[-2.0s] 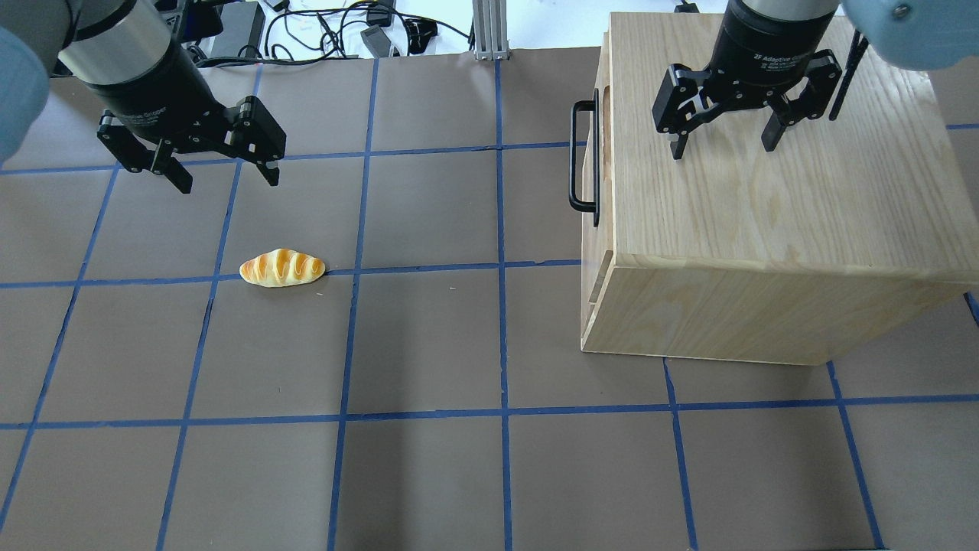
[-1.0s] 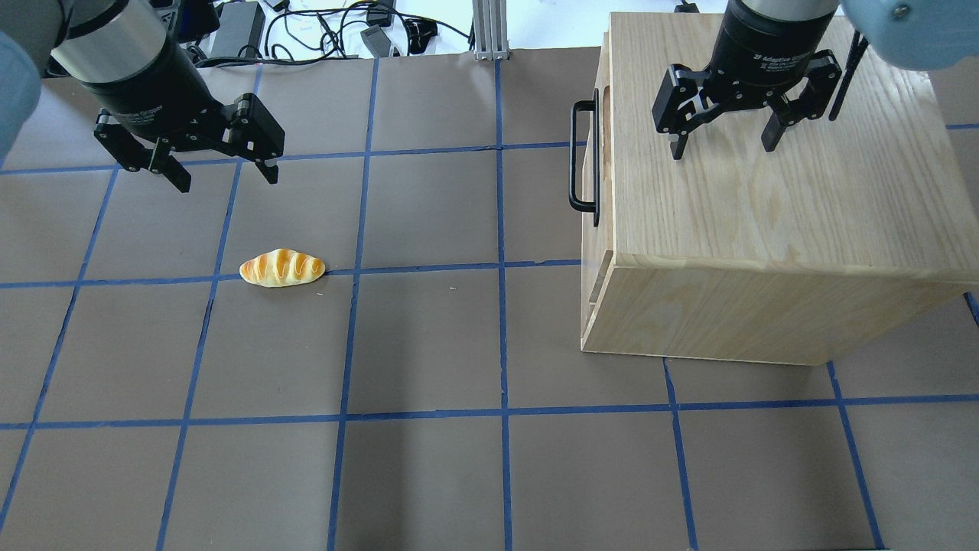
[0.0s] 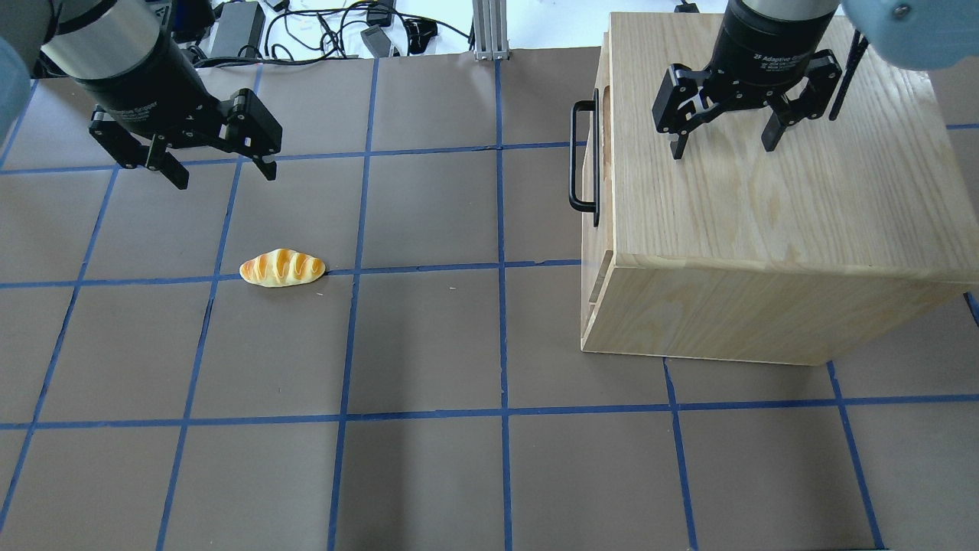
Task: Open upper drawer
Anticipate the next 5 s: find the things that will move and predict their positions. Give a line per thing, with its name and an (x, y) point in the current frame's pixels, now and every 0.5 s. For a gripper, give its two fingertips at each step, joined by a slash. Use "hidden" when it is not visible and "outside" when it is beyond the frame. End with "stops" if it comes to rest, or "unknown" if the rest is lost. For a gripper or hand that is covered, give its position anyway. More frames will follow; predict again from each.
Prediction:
left gripper: (184, 188)/(272, 179) (203, 180)/(289, 168) (276, 173)/(358, 155) (354, 166)/(432, 141) (424, 163)/(497, 132) (454, 173)/(527, 144) (485, 184)/(557, 155) (501, 184)/(574, 158) (513, 186)/(584, 163) stops

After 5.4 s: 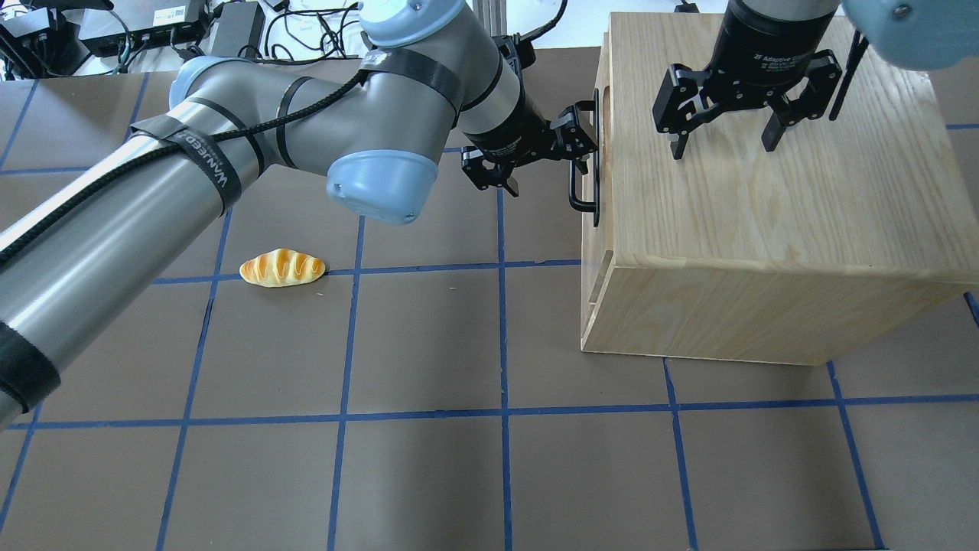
upper wooden drawer with black handle: (725, 165) (725, 165) (725, 165) (723, 165) (715, 165) (710, 165) (706, 165) (701, 165) (697, 165) (689, 165) (679, 164)
left gripper: (516, 194)/(586, 171) (516, 198)/(586, 175) (514, 198)/(584, 177) (511, 195)/(581, 174) (504, 193)/(573, 173) (498, 190)/(567, 171) (492, 186)/(562, 169) (487, 183)/(557, 166) (483, 181)/(553, 165) (476, 179)/(545, 162) (467, 175)/(535, 159)

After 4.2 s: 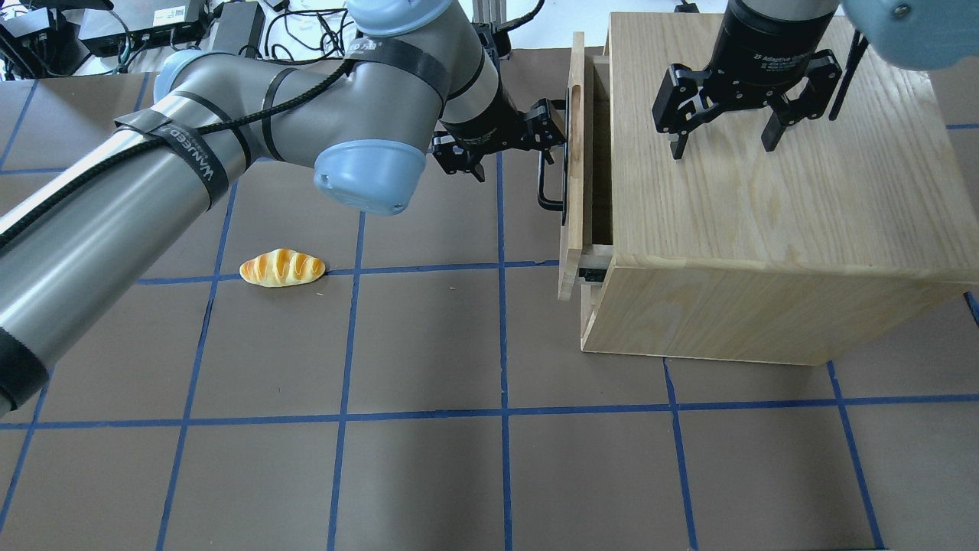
upper wooden drawer with black handle: (695, 165) (685, 165) (675, 164) (665, 164) (650, 164) (635, 164) (624, 162) (613, 162) (602, 162) (592, 162) (591, 162)
left gripper: (482, 181)/(551, 164) (472, 177)/(541, 161) (462, 173)/(531, 158) (453, 170)/(522, 155) (440, 167)/(507, 153) (426, 162)/(493, 150) (416, 159)/(483, 147) (405, 156)/(472, 144) (394, 154)/(459, 142) (383, 151)/(451, 141) (349, 141)/(422, 131)

